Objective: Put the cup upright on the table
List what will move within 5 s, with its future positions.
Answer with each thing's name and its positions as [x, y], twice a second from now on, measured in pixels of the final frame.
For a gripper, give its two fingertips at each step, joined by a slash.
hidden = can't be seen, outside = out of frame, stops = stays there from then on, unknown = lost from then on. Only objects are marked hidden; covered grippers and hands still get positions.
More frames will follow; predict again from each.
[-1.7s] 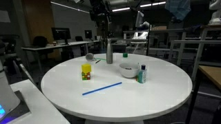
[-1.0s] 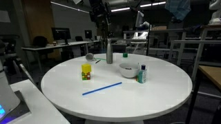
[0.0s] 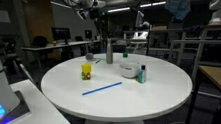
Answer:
gripper: [101, 35]/[101, 35] [92, 37]/[93, 37] [93, 44]/[95, 43] [93, 48]/[95, 46] [86, 47]/[88, 46] [86, 47]/[87, 46] [86, 47]/[87, 46] [89, 49]/[90, 45] [88, 51]/[90, 46] stops

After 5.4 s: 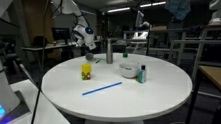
white cup: [90, 57] [90, 57] [90, 57] [90, 57] [90, 57] [90, 57] [90, 57] [90, 56] [90, 56] [90, 54] [90, 51]
gripper: [87, 53]/[89, 47] [87, 55]/[89, 49] [87, 55]/[89, 48] [87, 55]/[89, 49] [89, 55]/[91, 48] [89, 55]/[91, 49] [89, 55]/[91, 50] [90, 54]/[90, 52] [90, 53]/[90, 52] [90, 53]/[91, 52] [90, 47]/[90, 47]

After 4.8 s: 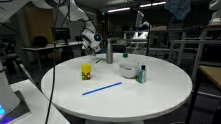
white cup: [90, 52] [89, 48] [83, 50] [80, 52] [77, 54] [78, 58] [79, 63] [80, 63] [82, 63] stops
gripper: [90, 50]/[91, 49] [89, 46]/[89, 45] [83, 47]/[84, 47] [81, 50]/[81, 49] [79, 52]/[79, 51] [79, 56]/[79, 56] [80, 60]/[81, 60] [81, 61]/[81, 61] [84, 60]/[84, 60] [84, 60]/[86, 59] [85, 54]/[88, 52]

